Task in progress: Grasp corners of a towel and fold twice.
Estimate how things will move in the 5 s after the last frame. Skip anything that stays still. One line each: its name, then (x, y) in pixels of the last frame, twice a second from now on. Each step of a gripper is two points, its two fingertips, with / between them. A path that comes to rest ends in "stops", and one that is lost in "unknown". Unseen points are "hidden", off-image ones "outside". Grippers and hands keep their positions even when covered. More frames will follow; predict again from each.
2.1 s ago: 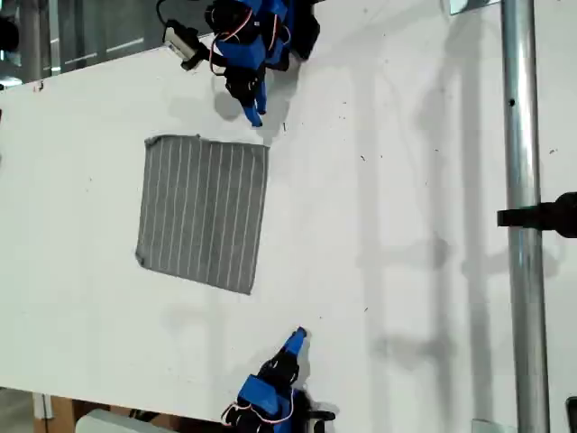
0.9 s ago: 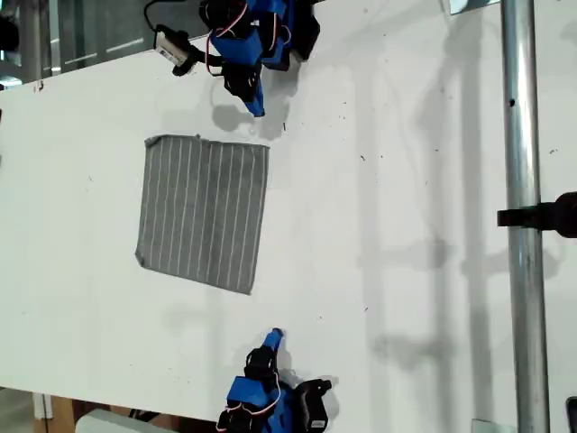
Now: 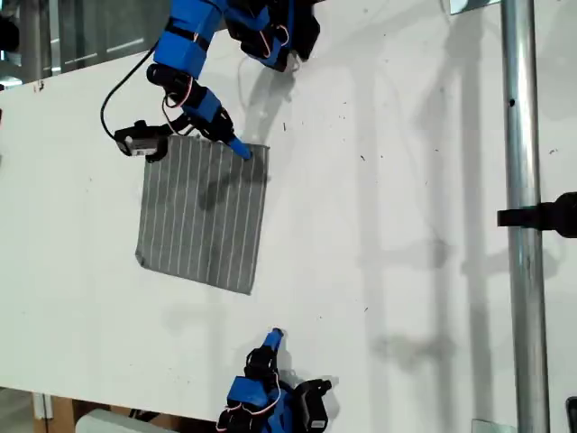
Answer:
robot's left gripper: (279, 327)/(279, 328) (279, 327)/(279, 328) (279, 327)/(279, 328) (279, 327)/(279, 328) (279, 327)/(279, 328) (279, 327)/(279, 328) (279, 327)/(279, 328) (279, 327)/(279, 328) (272, 332)/(272, 332) (240, 298)/(240, 298) (209, 270)/(201, 278)
robot's right gripper: (229, 130)/(241, 151) (247, 138)/(259, 156) (249, 142)/(261, 159) (240, 132)/(253, 151) (248, 143)/(260, 160) (231, 131)/(243, 149) (244, 144)/(256, 162) (245, 149)/(246, 151) (246, 153)/(246, 153) stops

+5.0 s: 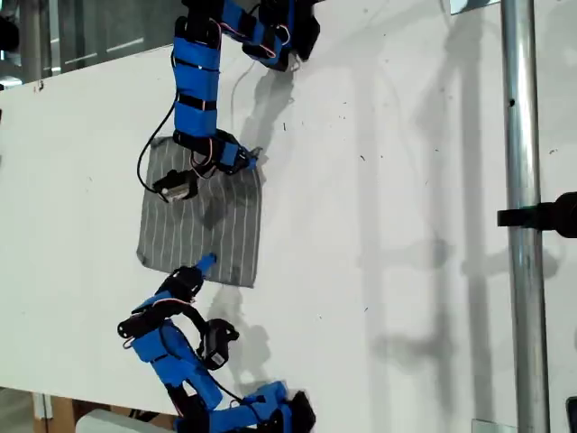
gray striped towel: (202, 211) (203, 210) (203, 210) (203, 210) (202, 210) (219, 212) (226, 212) (216, 208) (209, 207) (202, 205) (204, 206)
robot's left gripper: (209, 270)/(201, 278) (212, 274)/(200, 286) (248, 275)/(235, 286) (241, 274)/(227, 285) (244, 276)/(237, 282) (255, 277)/(255, 277) (263, 288)/(263, 289) (200, 268)/(199, 268) (167, 253)/(166, 254) (191, 260)/(191, 261) (202, 271)/(196, 284)
robot's right gripper: (247, 155)/(247, 155) (246, 152)/(246, 152) (245, 153)/(246, 153) (246, 152)/(246, 153) (247, 152)/(247, 153) (256, 151)/(257, 152) (270, 154)/(271, 155) (208, 140)/(208, 140) (161, 125)/(161, 125) (208, 136)/(209, 136) (226, 133)/(228, 140)

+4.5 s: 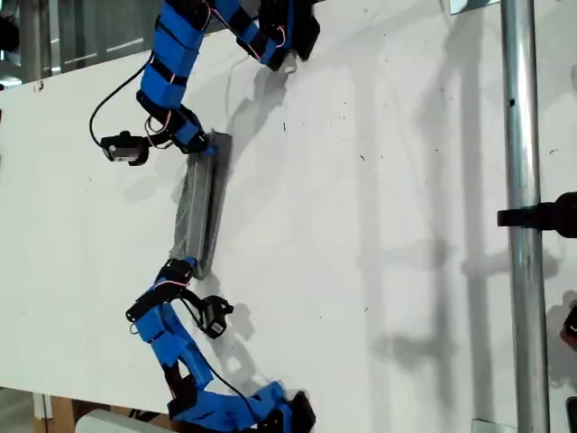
gray striped towel: (202, 205) (204, 206) (205, 207) (206, 207) (206, 207) (206, 208) (206, 205) (212, 196) (218, 187) (216, 187) (211, 192)
robot's left gripper: (193, 261)/(193, 261) (202, 272)/(195, 287) (177, 286)/(174, 300) (235, 304)/(232, 307) (272, 321)/(272, 321) (277, 323)/(277, 323) (280, 325)/(280, 325) (283, 326)/(283, 326) (285, 326)/(285, 326) stops
robot's right gripper: (210, 136)/(210, 137) (226, 131)/(229, 142) (203, 100)/(202, 115) (237, 110)/(226, 134) (245, 108)/(231, 133) (234, 130)/(221, 157) (224, 134)/(221, 142) (235, 111)/(235, 112) (207, 166)/(207, 166) (197, 188)/(194, 200) (159, 177)/(155, 184)

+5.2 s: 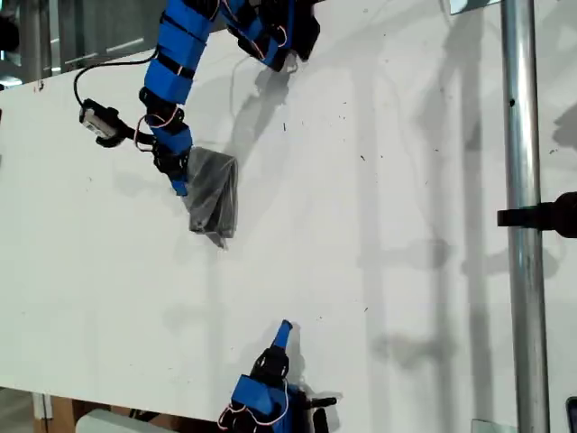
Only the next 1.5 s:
robot's left gripper: (289, 323)/(289, 323) (291, 322)/(291, 322) (292, 331)/(292, 331) (296, 332)/(296, 333)
robot's right gripper: (181, 180)/(178, 188) (195, 145)/(194, 148) (251, 107)/(251, 107) (258, 105)/(254, 110)

